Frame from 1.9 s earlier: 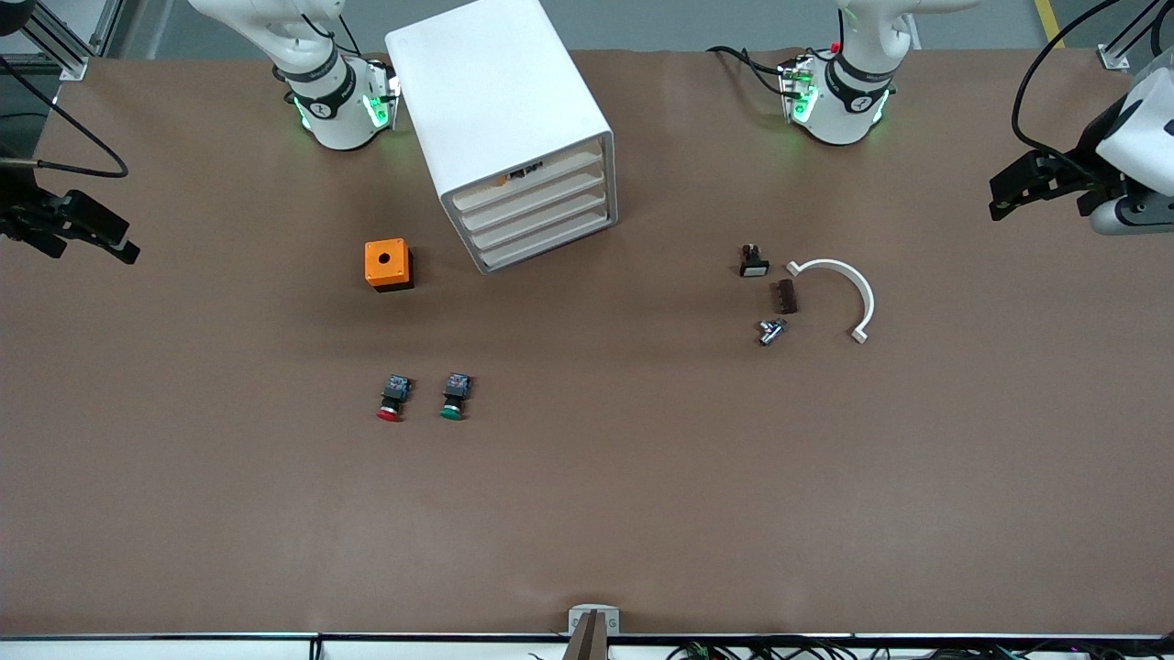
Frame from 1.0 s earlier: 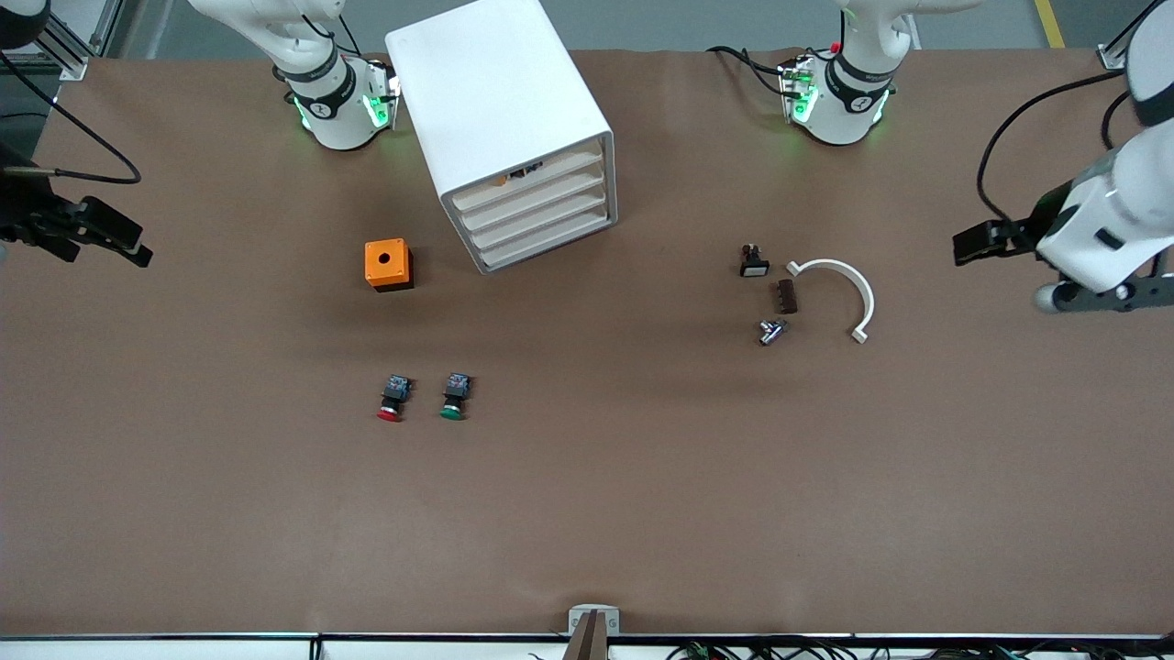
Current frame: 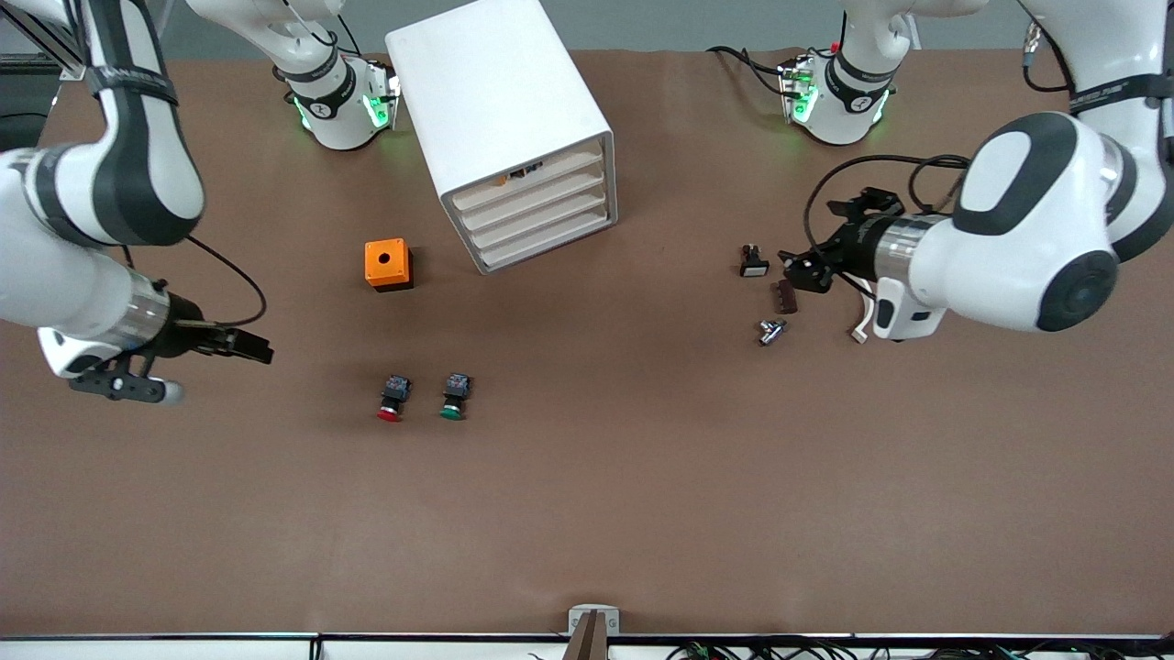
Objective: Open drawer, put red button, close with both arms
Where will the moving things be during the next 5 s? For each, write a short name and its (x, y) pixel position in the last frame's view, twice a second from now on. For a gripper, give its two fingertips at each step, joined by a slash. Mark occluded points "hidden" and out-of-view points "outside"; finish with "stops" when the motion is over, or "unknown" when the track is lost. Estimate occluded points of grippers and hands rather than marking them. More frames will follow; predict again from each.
red push button: (394, 398) (394, 398) (394, 398) (394, 398) (394, 399) (392, 403) (383, 401) (384, 376) (432, 335) (481, 295) (522, 276)
white drawer: (516, 156) (516, 156) (516, 156) (516, 156) (516, 156) (516, 156) (518, 161) (525, 178) (535, 200) (544, 222) (548, 233)
robot's left gripper: (784, 255)/(830, 208) (691, 247)/(715, 190) (643, 232)/(645, 186) (587, 231)/(578, 191) (563, 223)/(552, 190) (552, 203)/(545, 183) (553, 204)/(552, 198) (569, 233)/(568, 228) (590, 271)/(590, 263) (636, 320)/(635, 282) (704, 327)/(715, 272)
robot's right gripper: (214, 349)/(268, 357) (319, 376)/(366, 391) (365, 386)/(407, 404) (378, 375)/(419, 394) (388, 374)/(417, 388) (393, 379)/(411, 387) (385, 380)/(404, 388) (381, 348)/(400, 360) (415, 307)/(431, 324) (487, 264)/(499, 285) (548, 250)/(557, 271)

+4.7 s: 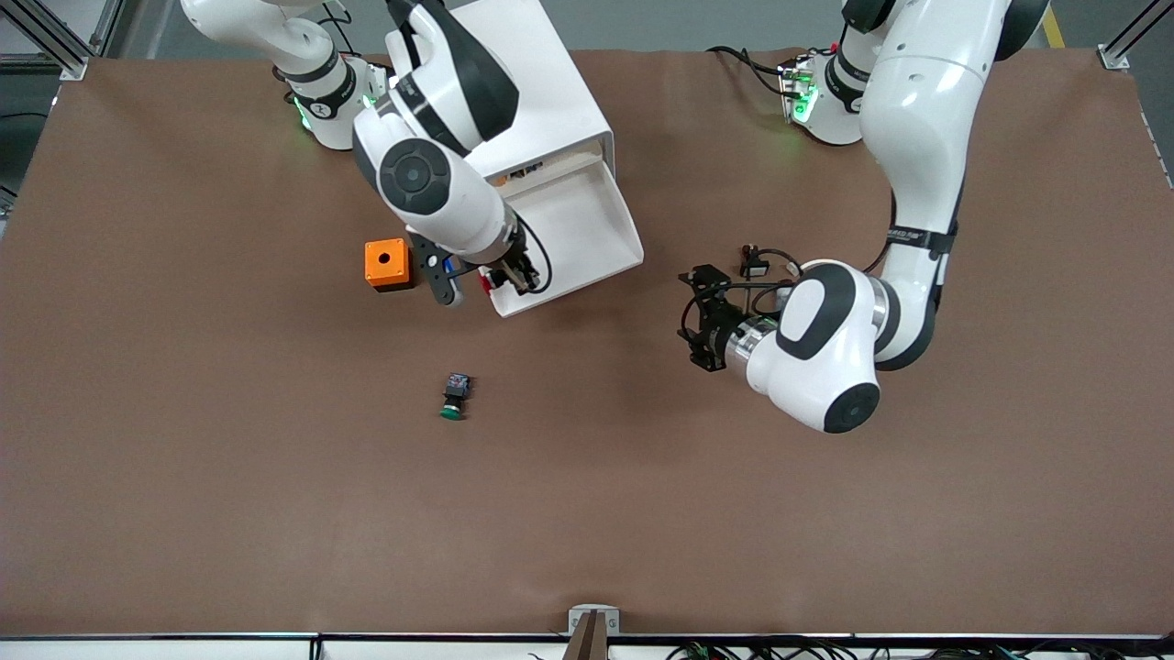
red push button: (504, 275) (538, 276) (556, 277) (556, 277) (556, 277) (556, 277) (544, 245) (528, 210) (523, 200) stops
white drawer: (548, 233) (548, 233) (548, 233) (548, 233) (548, 233) (548, 233) (536, 202) (520, 166) (516, 156) stops
robot's left gripper: (679, 327)/(680, 276) (712, 322)/(735, 269) (697, 318)/(737, 275) (652, 323)/(700, 293) (585, 316)/(636, 302) (571, 314)/(621, 303) (556, 272)/(604, 260) (537, 229)/(584, 217) (536, 224)/(581, 210) (605, 302)/(652, 276) (729, 335)/(781, 300)
robot's right gripper: (522, 251)/(532, 273) (562, 254)/(570, 275) (564, 252)/(576, 290) (476, 294)/(505, 339) (325, 338)/(368, 373) (186, 340)/(244, 354) (116, 307)/(184, 313) (112, 285)/(181, 289) (107, 287)/(176, 290) stops

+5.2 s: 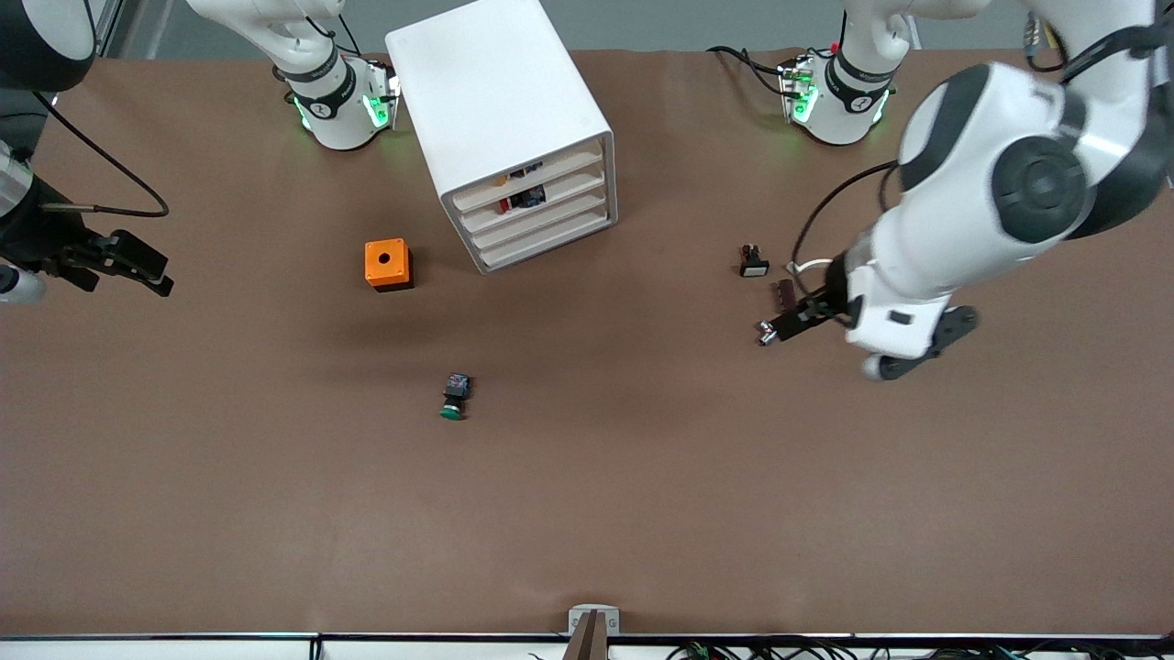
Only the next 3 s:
robot's left gripper: (784, 328)/(840, 294) (906, 299)/(980, 277) (998, 252)/(1086, 242) (1008, 247)/(1098, 240) (1015, 211)/(1101, 208) (958, 187)/(1039, 187) (952, 198)/(1032, 198)
robot's right gripper: (97, 286)/(166, 291) (61, 275)/(134, 280) (80, 273)/(128, 277) (85, 263)/(138, 266) (90, 253)/(145, 256) (104, 255)/(139, 257) (73, 249)/(145, 254)

